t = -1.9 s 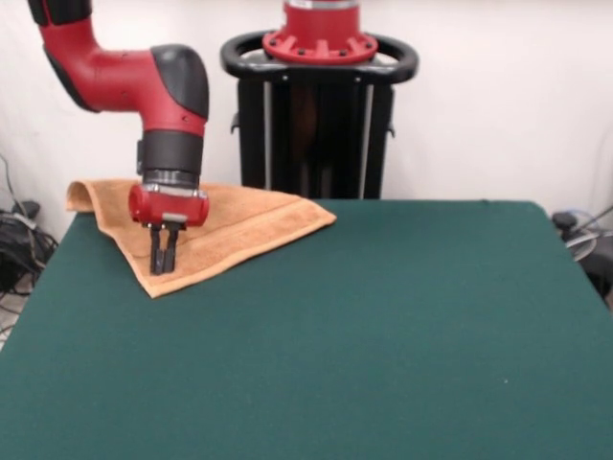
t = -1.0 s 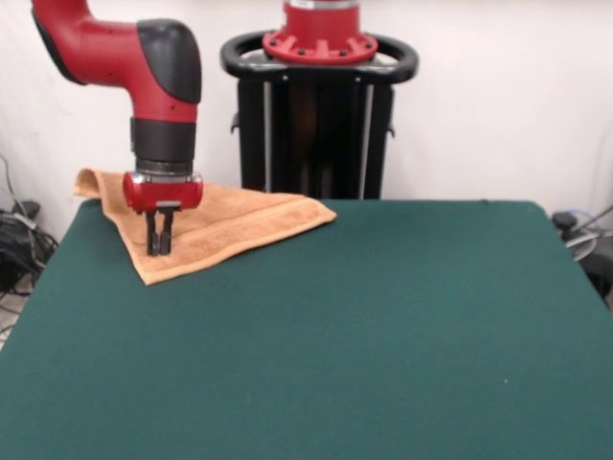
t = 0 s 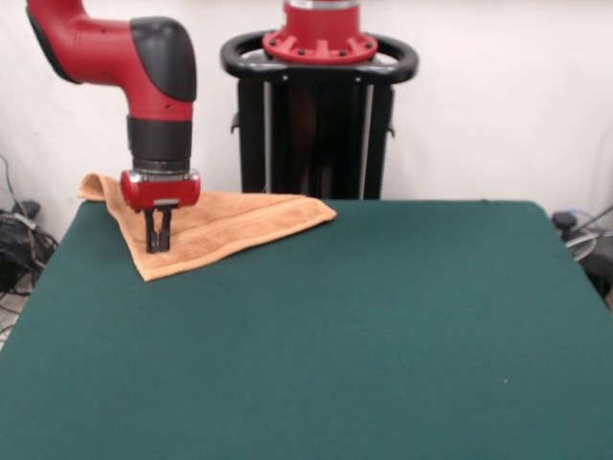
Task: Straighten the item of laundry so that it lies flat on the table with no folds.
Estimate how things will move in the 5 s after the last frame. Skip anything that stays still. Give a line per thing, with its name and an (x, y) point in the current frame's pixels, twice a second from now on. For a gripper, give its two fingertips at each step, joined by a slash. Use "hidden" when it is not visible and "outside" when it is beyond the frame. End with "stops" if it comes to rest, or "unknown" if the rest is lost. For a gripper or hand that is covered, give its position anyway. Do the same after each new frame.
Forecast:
gripper: (165, 250)/(165, 250) (166, 250)/(166, 250) (168, 250)/(161, 251) (166, 250)/(166, 250) (166, 251)/(166, 251) (165, 251)/(139, 255) (166, 251)/(140, 255) (165, 252)/(139, 258) stops

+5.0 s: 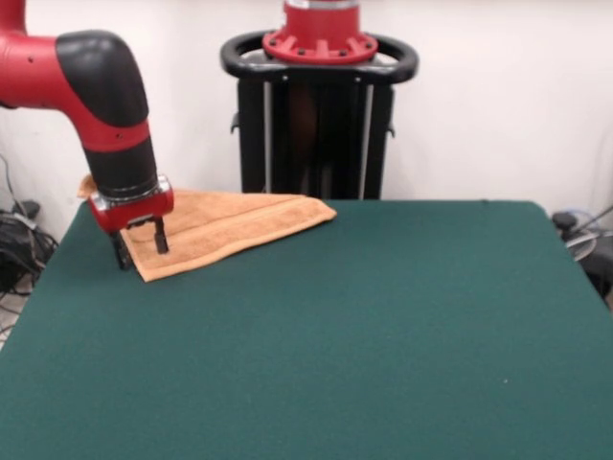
orange towel: (195, 218) (191, 221) (191, 221) (191, 221) (191, 221) (191, 221) (191, 221) (191, 221) (192, 235) (193, 248) (193, 255)
gripper: (164, 252)/(139, 262) (144, 259)/(142, 260) (143, 260)/(143, 260) (143, 259)/(143, 260) (143, 260)/(143, 260) (143, 260)/(143, 260) (144, 261)/(144, 261) (145, 263)/(145, 263) (154, 285)/(153, 285) (174, 317)/(174, 317) (177, 327)/(177, 327)

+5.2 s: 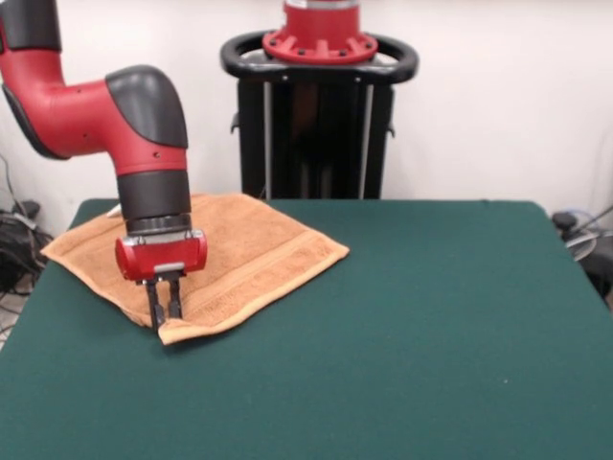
orange towel: (193, 256) (193, 262) (198, 282) (200, 287) (201, 291) (202, 293) (203, 296) stops
gripper: (178, 328)/(177, 328) (183, 334)/(183, 334) (209, 349)/(209, 349) (220, 354)/(220, 354) (226, 369)/(225, 369) (226, 374)/(226, 374) (234, 376)/(201, 382) (235, 377)/(203, 383) (218, 372)/(185, 376) (185, 364)/(150, 366) (169, 348)/(133, 350)

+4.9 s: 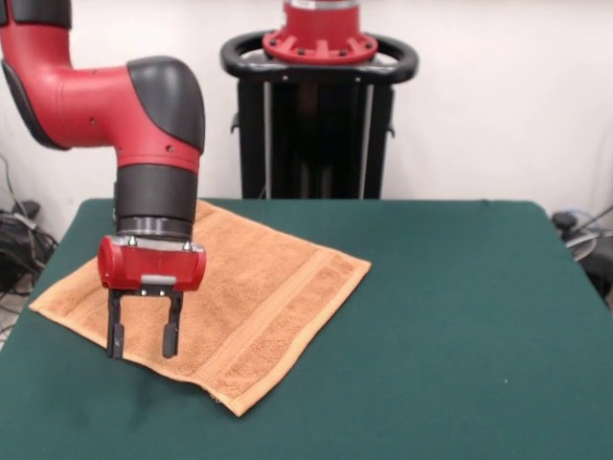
gripper: (171, 354)/(134, 355) (178, 342)/(145, 344) (177, 342)/(144, 345) (170, 339)/(137, 342) (196, 332)/(164, 337) (232, 324)/(201, 331) (264, 324)/(234, 332) (295, 332)/(267, 341) (291, 334)/(263, 343) (269, 334)/(239, 342) (254, 352)/(223, 360)

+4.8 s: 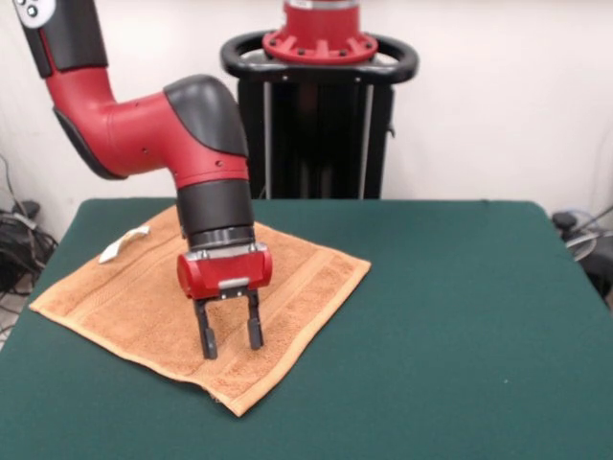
orange towel: (204, 299) (206, 306) (207, 313) stops
gripper: (260, 343)/(230, 351) (264, 382)/(232, 388) (270, 396)/(238, 401) (270, 396)/(238, 402) (270, 396)/(238, 402) (270, 397)/(238, 404) (267, 393)/(235, 403) (267, 394)/(235, 404) (267, 394)/(235, 404) (267, 392)/(235, 403) (269, 368)/(237, 379)

